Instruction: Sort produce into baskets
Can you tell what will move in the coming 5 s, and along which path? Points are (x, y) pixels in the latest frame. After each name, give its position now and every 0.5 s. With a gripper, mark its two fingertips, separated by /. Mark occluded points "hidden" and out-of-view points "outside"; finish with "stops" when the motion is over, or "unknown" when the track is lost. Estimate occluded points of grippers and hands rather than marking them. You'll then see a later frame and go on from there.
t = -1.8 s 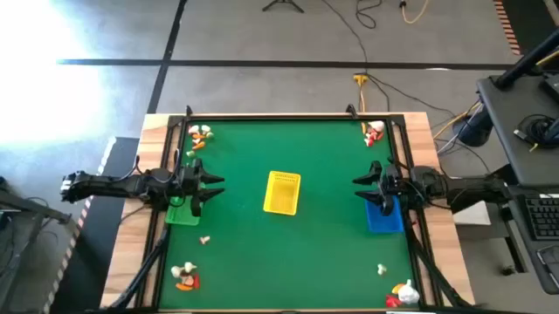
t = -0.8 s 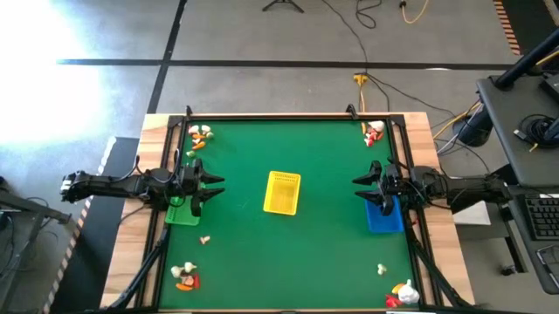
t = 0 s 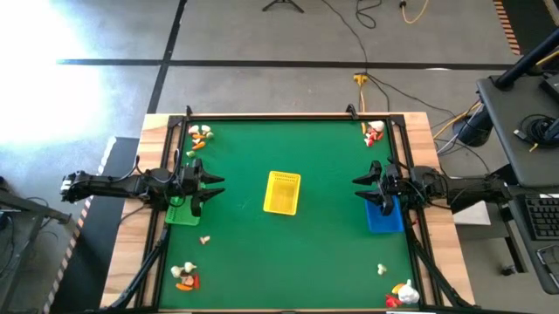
robot's right gripper: (353, 195)/(350, 184) (356, 175)/(352, 176) (352, 167)/(350, 164) (337, 221)/(336, 217) (383, 290)/(376, 284) (395, 300)/(402, 290) (375, 274)/(387, 270) (377, 272)/(388, 268) (374, 272)/(376, 271) (384, 212)/(386, 211) (379, 198)/(381, 197)

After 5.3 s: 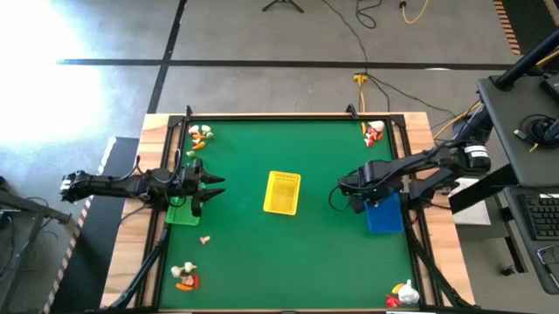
red-capped mushroom: (369, 141) (369, 141) (369, 141) hidden hidden hidden hidden hidden hidden hidden (366, 201)
robot's right gripper: (375, 202)/(378, 200) (372, 202)/(379, 198) (358, 188)/(367, 185) (359, 148)/(369, 148) (364, 137)/(371, 139) (366, 142)/(374, 145) (365, 143)/(369, 144) (343, 158)/(344, 158) (365, 194)/(367, 194) (372, 203)/(374, 203) (365, 199)/(374, 198)

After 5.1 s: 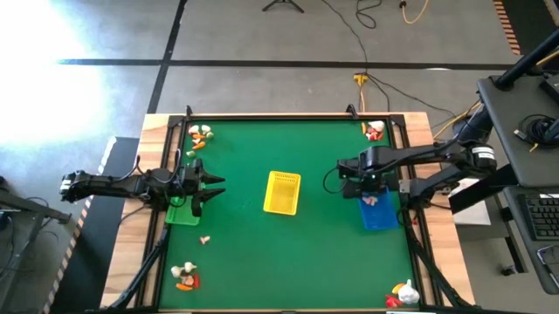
pink-capped mushroom: (371, 136) hidden hidden hidden hidden hidden hidden hidden hidden (376, 195) (376, 195)
robot's right gripper: (360, 196)/(371, 195) (355, 154)/(368, 155) (360, 133)/(369, 137) (366, 135)/(376, 138) (367, 138)/(370, 139) (351, 164)/(352, 164) (374, 199)/(375, 199) (377, 193)/(380, 193) (375, 195)/(380, 194) (370, 185)/(376, 184) (377, 141)/(381, 141)

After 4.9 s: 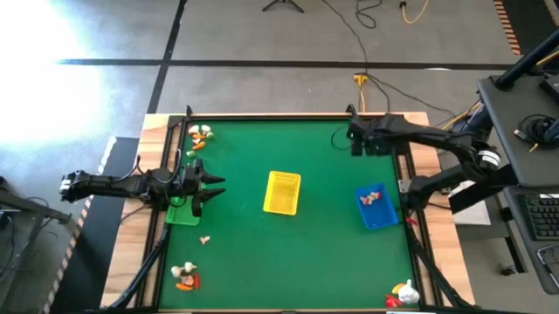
robot's right gripper: (375, 149)/(379, 149) (372, 127)/(377, 128) (368, 131)/(377, 135) (368, 127)/(376, 132) (370, 124)/(377, 129) (372, 124)/(377, 128) (371, 131)/(372, 132) (360, 144)/(361, 144) (371, 196)/(372, 196) (374, 203)/(378, 202) (360, 194)/(368, 193)

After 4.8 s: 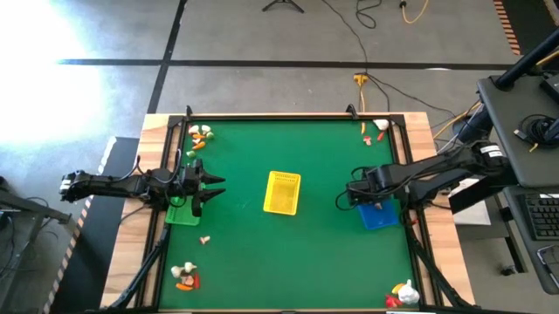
red-capped mushroom: (368, 140) (368, 140) hidden hidden hidden hidden hidden hidden hidden hidden (373, 205)
robot's right gripper: (367, 198)/(373, 196) (356, 174)/(366, 173) (363, 146)/(374, 149) (360, 134)/(371, 141) (366, 139)/(370, 141) (348, 153)/(350, 153) (366, 199)/(367, 199) (373, 201)/(375, 201) (366, 201)/(375, 202) (339, 231)/(345, 227) (382, 309)/(387, 299)

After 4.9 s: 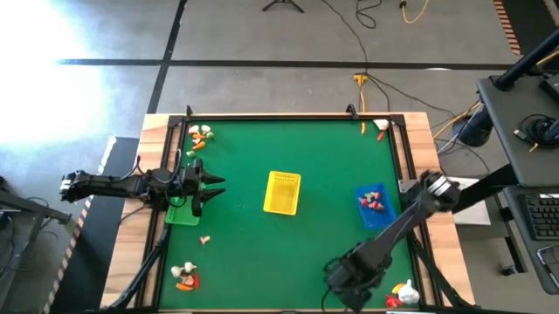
red chili pepper: (394, 299) (394, 299) (392, 296) (391, 292) (390, 289) hidden hidden hidden hidden hidden hidden
robot's right gripper: (373, 301)/(378, 292) (390, 312)/(395, 301) (392, 312)/(397, 302) (393, 310)/(396, 303) (390, 288)/(390, 287) (388, 279)/(390, 275) (393, 305)/(399, 294) (393, 302)/(399, 292) (391, 305)/(397, 296) outside/(390, 312) (343, 256)/(346, 253)

